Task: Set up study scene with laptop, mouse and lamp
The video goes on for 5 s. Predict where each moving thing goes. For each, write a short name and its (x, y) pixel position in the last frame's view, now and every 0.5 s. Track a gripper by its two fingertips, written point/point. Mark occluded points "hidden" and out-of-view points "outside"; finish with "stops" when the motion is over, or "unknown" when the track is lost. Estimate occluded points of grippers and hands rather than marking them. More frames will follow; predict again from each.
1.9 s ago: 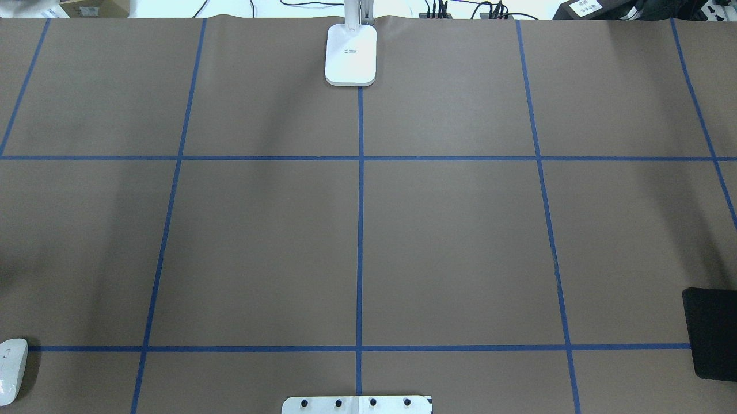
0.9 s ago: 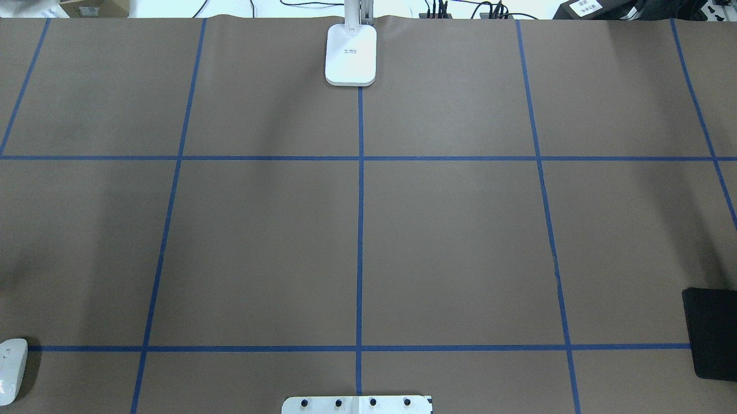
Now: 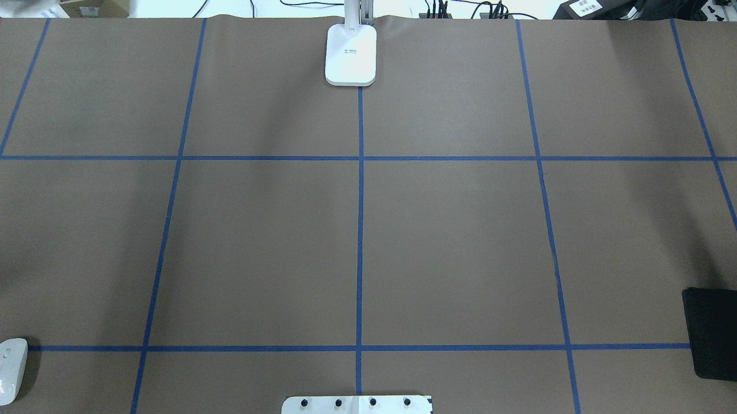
grey laptop: hidden hidden hidden hidden hidden hidden hidden hidden hidden (18, 209) (63, 174)

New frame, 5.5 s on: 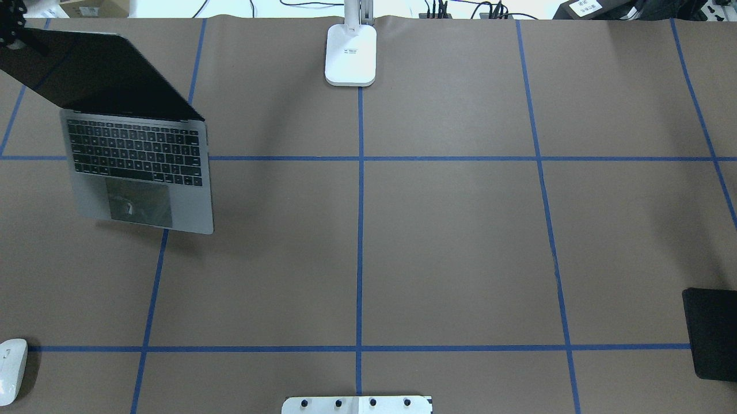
grey laptop: (122, 127) (190, 121) (244, 144) (284, 148) (313, 134) (321, 124) (328, 115) (331, 108) stops
robot's left gripper: (45, 54)/(46, 51) (138, 55)/(139, 53) (218, 81)/(219, 79) (278, 85)/(278, 83) (304, 76)/(304, 73) (321, 64)/(321, 61) (322, 60)/(322, 57) (321, 56)/(321, 46) (292, 74)/(295, 27) (244, 97)/(258, 46) (160, 92)/(183, 45)
robot's right gripper: outside outside outside outside outside outside outside outside outside outside (736, 235)/outside

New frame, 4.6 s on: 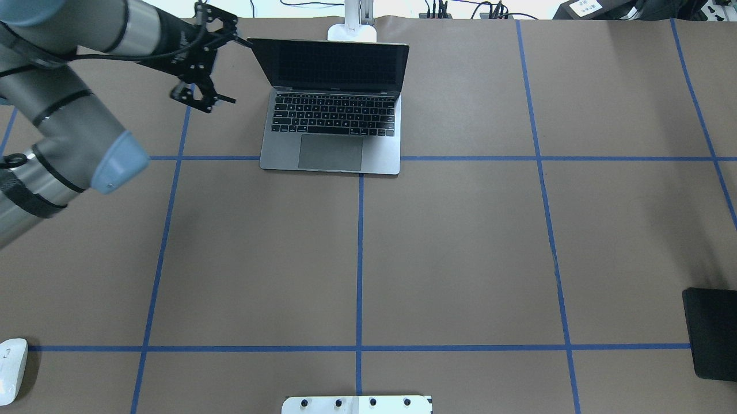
black mouse pad: (714, 334) (714, 334) (714, 334) (714, 334) (714, 334) (714, 334) (714, 334) (714, 334) (713, 333) (708, 329) (697, 299)
robot's left gripper: (229, 97)/(245, 47) (147, 91)/(172, 45) (112, 104)/(142, 63) (110, 104)/(140, 63) (108, 106)/(138, 66) (107, 107)/(138, 67) (108, 107)/(138, 66) (107, 107)/(138, 67) (107, 107)/(138, 67) (107, 107)/(137, 67) (83, 99)/(114, 60)
robot's right gripper: outside (731, 243)/outside (714, 282)/outside (707, 303)/outside (716, 313)/outside (719, 317)/outside (717, 317)/outside (715, 319)/outside (724, 323)/outside (728, 317)/(729, 317) (718, 288)/(719, 288)

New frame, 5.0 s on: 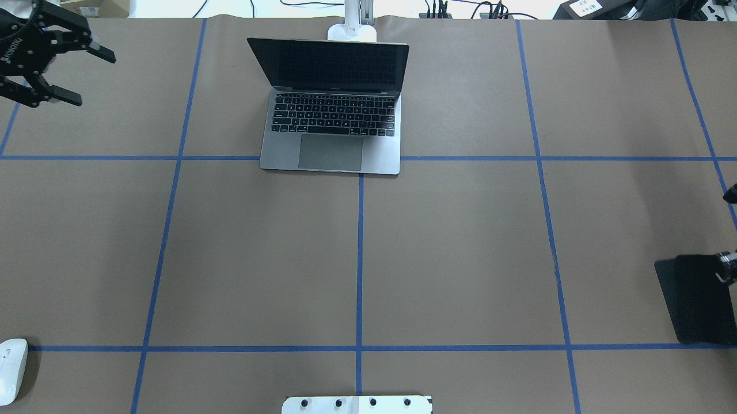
black mouse pad: (697, 299) (670, 235) (638, 171) (593, 140) (535, 135) (484, 131) (459, 128) (456, 141) (454, 158) stops
robot's left gripper: (83, 99)/(114, 60) (30, 94)/(61, 62) outside outside outside outside outside outside outside outside outside
robot's right gripper: (718, 288)/(719, 288) (683, 222)/(684, 222) (650, 156)/(651, 156) (604, 123)/(605, 123) (542, 113)/(543, 113) (488, 111)/(489, 111) (471, 96)/(472, 96) (477, 91)/(481, 91) (459, 86)/(501, 88) (492, 115)/(542, 114) (549, 154)/(599, 149)

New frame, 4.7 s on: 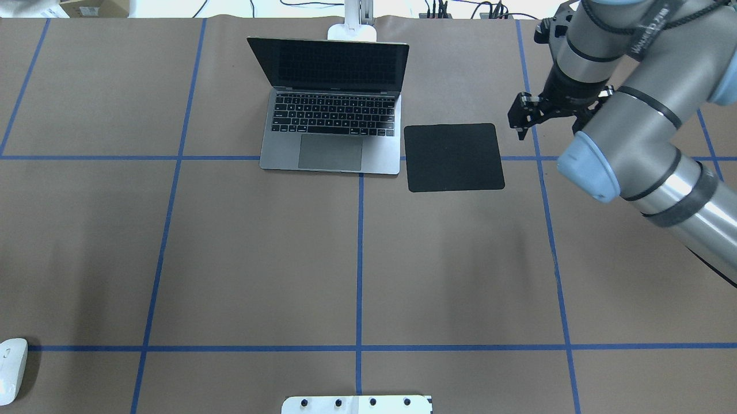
robot's left gripper: outside outside outside outside outside/(13, 287) outside/(20, 307) outside/(28, 327) outside/(32, 342) outside/(29, 355) outside/(22, 360) outside/(19, 361)
robot's right gripper: (523, 136)/(573, 133) (572, 169)/(623, 162) (627, 194)/(678, 183) (661, 203)/(710, 187) (679, 205)/(727, 187) stops

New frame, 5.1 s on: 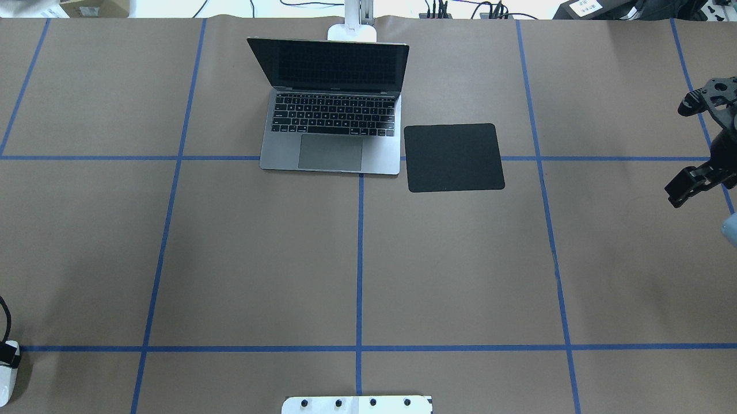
white computer mouse: (5, 374) (7, 373) (17, 368) (72, 334) (158, 270) (235, 219) (300, 185) (376, 170) (424, 154) (443, 142) (446, 139)
robot's left gripper: outside/(19, 361) outside/(18, 361) (0, 357)/(28, 357) (63, 324)/(87, 324) (151, 258)/(173, 254) (221, 209)/(245, 201) (284, 172)/(311, 163) (361, 161)/(388, 152) (411, 146)/(438, 137) (419, 135)/(446, 126) (423, 134)/(465, 120)
robot's right gripper: (677, 203)/(726, 186) (677, 203)/(726, 186) (677, 203)/(726, 186) (678, 205)/(726, 188) (678, 208)/(726, 191) (680, 205)/(729, 189) (677, 202)/(726, 187) (680, 198)/(730, 183) (673, 191)/(725, 179) (669, 190)/(721, 178) (667, 188)/(719, 176)

